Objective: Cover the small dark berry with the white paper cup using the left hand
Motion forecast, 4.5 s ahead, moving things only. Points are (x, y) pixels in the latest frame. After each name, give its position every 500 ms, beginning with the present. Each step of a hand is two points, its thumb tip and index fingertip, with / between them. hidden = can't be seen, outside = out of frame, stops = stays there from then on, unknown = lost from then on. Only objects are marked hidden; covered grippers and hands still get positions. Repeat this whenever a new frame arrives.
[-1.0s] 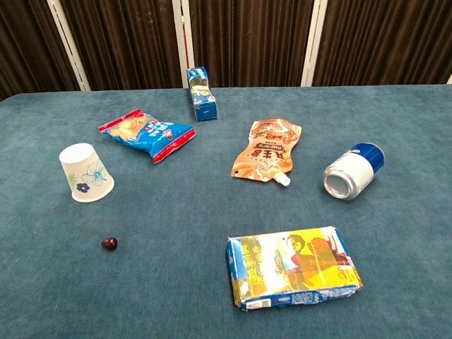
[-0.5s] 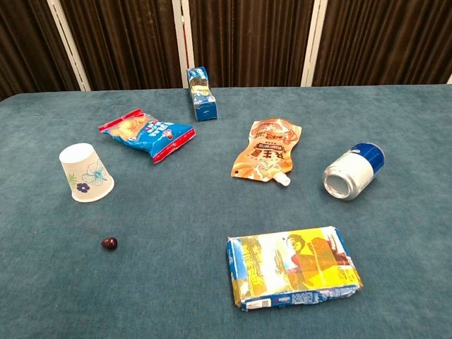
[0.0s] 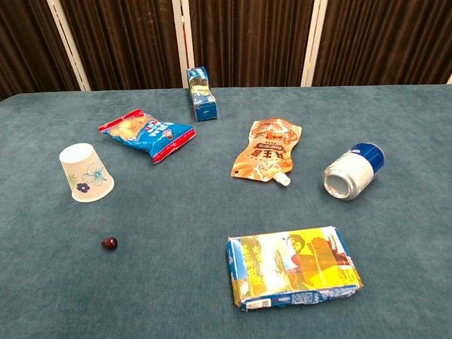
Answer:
white floral paper cup: (86, 173) (86, 173) (86, 173) (87, 172) (98, 178) (117, 198) (113, 224) (104, 230) stops
left robot hand: outside (30, 157)/(48, 90) (65, 170)/(79, 124) (74, 173)/(80, 142) (83, 176)/(88, 147) (97, 196)/(109, 163) (92, 223)/(107, 188) (82, 233)/(104, 189) (59, 232)/(100, 150) (31, 205)/(74, 108)

